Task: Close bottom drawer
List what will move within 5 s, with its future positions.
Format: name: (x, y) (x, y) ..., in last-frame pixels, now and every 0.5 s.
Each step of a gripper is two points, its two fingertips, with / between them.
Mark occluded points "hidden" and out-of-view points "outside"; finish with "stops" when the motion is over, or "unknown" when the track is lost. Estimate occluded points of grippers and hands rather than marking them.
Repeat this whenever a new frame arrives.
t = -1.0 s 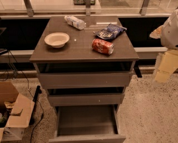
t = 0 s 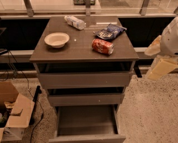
robot gripper with yellow fingers: (145, 53)/(147, 78) (133, 79)/(134, 89) (123, 100)/(125, 103) (122, 100)/(123, 104) (118, 107)/(119, 110) (115, 112)/(116, 115) (114, 115)/(115, 118) (113, 117)/(114, 120) (112, 123)/(113, 125) (111, 132)/(112, 134) (110, 137)/(112, 140)

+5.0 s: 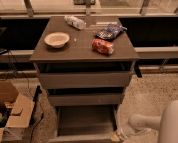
gray drawer: (87, 124) (87, 124) (87, 124) (87, 124) (87, 123) (87, 120) (87, 118) (87, 117) (86, 116) (86, 113) (86, 111)
robot gripper with yellow fingers: (110, 137)/(112, 140) (110, 139)/(111, 142) (109, 141)/(111, 142) (108, 142)/(109, 142) (106, 141)/(108, 142) (104, 137)/(106, 140) (103, 134)/(105, 137) (103, 132)/(104, 134) (102, 130)/(103, 133) (101, 128)/(103, 130) (100, 125)/(102, 128)

